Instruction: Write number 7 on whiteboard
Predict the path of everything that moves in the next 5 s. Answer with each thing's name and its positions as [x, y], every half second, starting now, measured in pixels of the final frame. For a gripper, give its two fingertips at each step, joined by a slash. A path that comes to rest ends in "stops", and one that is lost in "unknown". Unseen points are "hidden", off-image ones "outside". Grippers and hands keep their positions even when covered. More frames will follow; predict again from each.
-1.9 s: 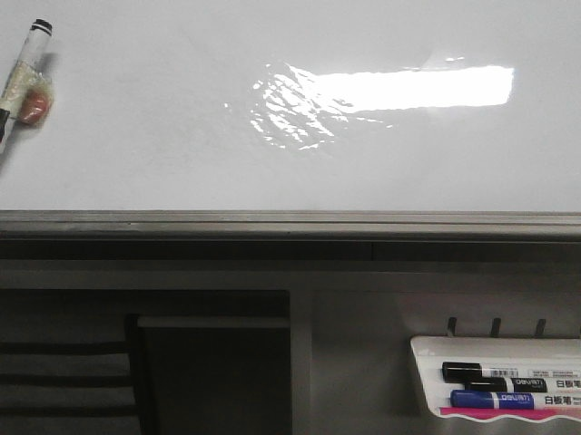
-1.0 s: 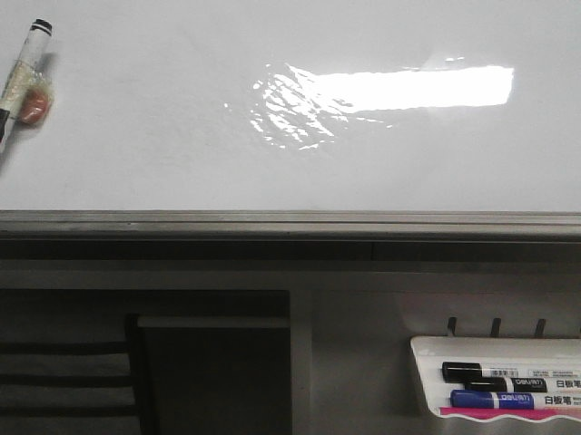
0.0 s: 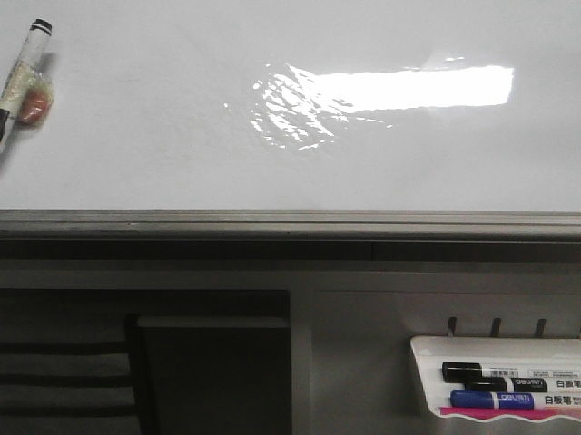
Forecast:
black-and-white marker with taped red magnet: [21, 89] [21, 89] [21, 89] [21, 89] [21, 89] [21, 89] [21, 89] [21, 88] [21, 86] [33, 84] [44, 58]
left gripper: outside outside outside outside outside outside outside [30, 135]/[0, 99] [25, 125]/[0, 104] [23, 124]/[16, 71] [19, 87]/[13, 58]

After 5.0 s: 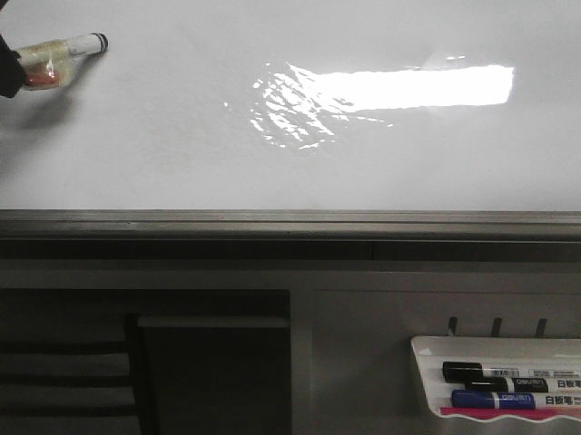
black-and-white marker with taped red magnet: [44, 58] [76, 57] [178, 49] [341, 23] [409, 0] [418, 0] [419, 0] [462, 0] [471, 0] [410, 46] [379, 78]
left gripper: [19, 87]/[13, 58] [38, 88]/[32, 57] [119, 91]/[108, 46] [267, 70]/[241, 19] [333, 24]/[300, 0] [338, 15]/[304, 0] [338, 16]/[304, 0] outside outside outside outside
right gripper: outside outside [557, 2]/[563, 0] outside outside outside outside outside [486, 0]/[508, 7] [423, 44]/[451, 54] [388, 73]/[420, 85]

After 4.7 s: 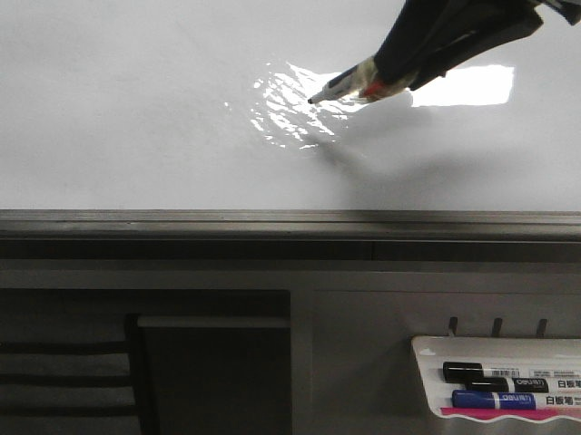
black-and-white marker with taped red magnet: [373, 77] [383, 78] [392, 79] [402, 80] [459, 19] [479, 12] [485, 15] [484, 17] [408, 11] [82, 45] [1, 73]
left gripper: outside outside outside outside [98, 3]/[86, 0] [337, 66]/[308, 22] [444, 103]/[392, 38] [450, 105]/[399, 41] [375, 90]/[332, 34] [83, 89]/[64, 43] outside
right gripper: [381, 73]/[413, 85] [392, 74]/[425, 85] [403, 76]/[437, 85] [414, 77]/[448, 85] [521, 22]/[540, 14] [555, 20]/[569, 0] [565, 25]/[576, 0] [569, 27]/[579, 0] [572, 18]/[579, 0] outside outside

